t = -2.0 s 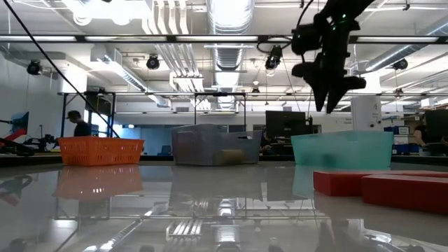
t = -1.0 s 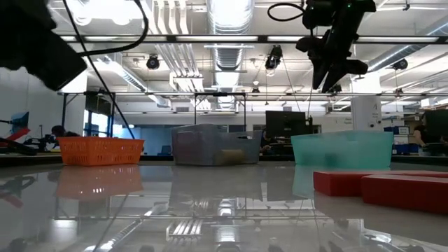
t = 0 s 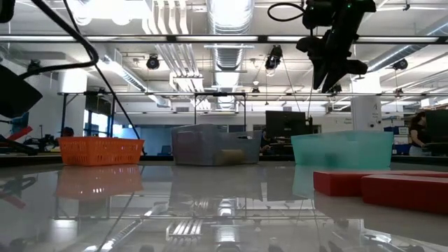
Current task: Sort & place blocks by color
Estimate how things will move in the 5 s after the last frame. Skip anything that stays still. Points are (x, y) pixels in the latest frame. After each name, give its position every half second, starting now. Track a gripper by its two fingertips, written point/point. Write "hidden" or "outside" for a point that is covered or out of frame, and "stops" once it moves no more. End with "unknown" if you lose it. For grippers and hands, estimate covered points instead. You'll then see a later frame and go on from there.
yellow block: hidden hidden (99, 42) hidden hidden hidden hidden (212, 110) (208, 132) (202, 156) (201, 160)
robot's left gripper: outside outside (33, 75)/(40, 60) (151, 13)/outside outside outside (212, 25)/(217, 18) (214, 93)/(221, 89) (205, 129)/(212, 127) (201, 132)/(211, 129) (204, 93)/(213, 87)
robot's right gripper: (316, 90)/(322, 93) (315, 89)/(322, 92) (299, 74)/(305, 78) (256, 11)/(257, 21) outside outside outside outside outside outside outside

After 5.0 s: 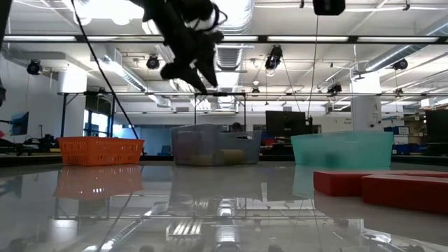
long red block: (382, 183) (382, 183) (382, 183) (382, 183) (382, 183) (382, 183) (382, 183) (382, 180) (350, 125) (287, 31) hidden
robot's left gripper: (204, 93)/(213, 87) (200, 37)/(206, 28) (190, 20)/(195, 10) (189, 18)/(194, 9) (189, 18)/(194, 9) (189, 18)/(194, 9) (189, 18)/(194, 9) (189, 18)/(194, 9) (193, 12)/(197, 2) outside outside
robot's right gripper: outside outside/(354, 14) (389, 18)/(369, 44) (406, 128)/(379, 138) (418, 144)/(385, 153) outside/(403, 163) (439, 181)/(397, 181) (431, 191)/(404, 190) (389, 126)/(376, 133) (287, 21)/(286, 33) outside

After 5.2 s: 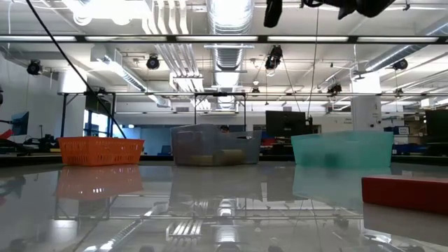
long red block: hidden hidden hidden hidden (177, 50) (159, 71) (129, 105) (104, 133) hidden hidden hidden
robot's left gripper: outside outside outside outside (210, 23)/(214, 12) (147, 90)/(153, 88) (112, 127)/(118, 126) (106, 140)/(113, 140) (109, 137)/(118, 136) (134, 108)/(143, 104) (162, 66)/(170, 58)
robot's right gripper: outside outside outside outside outside outside/(262, 2) outside/(262, 5) outside/(262, 6) outside/(263, 9) (271, 3)/(275, 26) (345, 33)/(360, 55)

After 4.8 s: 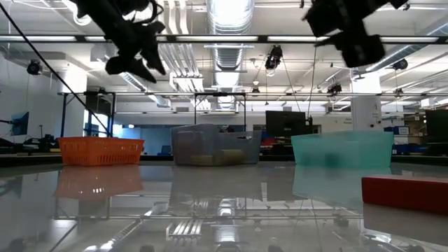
flat yellow block: hidden hidden hidden hidden hidden hidden hidden hidden hidden (273, 56) (239, 79)
robot's left gripper: (154, 82)/(162, 75) (168, 55)/(175, 46) (169, 63)/(176, 55) (170, 63)/(177, 55) (170, 63)/(177, 54) (170, 63)/(177, 54) (170, 63)/(177, 54) (171, 60)/(178, 51) (179, 43)/(185, 33) (190, 23)/(193, 10) outside
robot's right gripper: (303, 19)/(313, 43) (444, 43)/outside outside outside outside outside outside outside (371, 89)/(374, 93) (263, 31)/(264, 35) (236, 68)/(238, 70)

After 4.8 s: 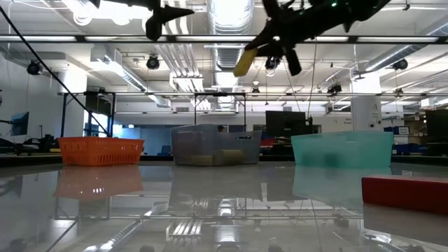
flat yellow block: (245, 62) (229, 105) (221, 124) (213, 130) (216, 143) (218, 156) stops
robot's left gripper: (192, 11)/outside outside outside outside outside outside outside stops
robot's right gripper: (246, 50)/(248, 53) (223, 92)/(226, 93) (213, 113)/(216, 115) (206, 116)/(210, 118) (205, 102)/(212, 108) (246, 50)/(252, 58) (304, 16)/(311, 27) outside/(392, 18) outside outside outside

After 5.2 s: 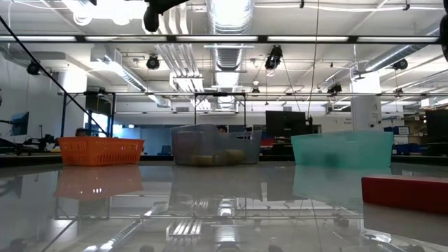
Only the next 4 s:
plain wooden block: hidden hidden hidden (370, 104) (343, 99) (340, 114) (356, 140) (354, 142) (347, 157)
robot's right gripper: outside outside outside (442, 116)/(443, 118) (307, 86)/(308, 87) (329, 112)/(331, 112) (345, 136)/(347, 136) (345, 138)/(346, 138) (337, 134)/(342, 134)

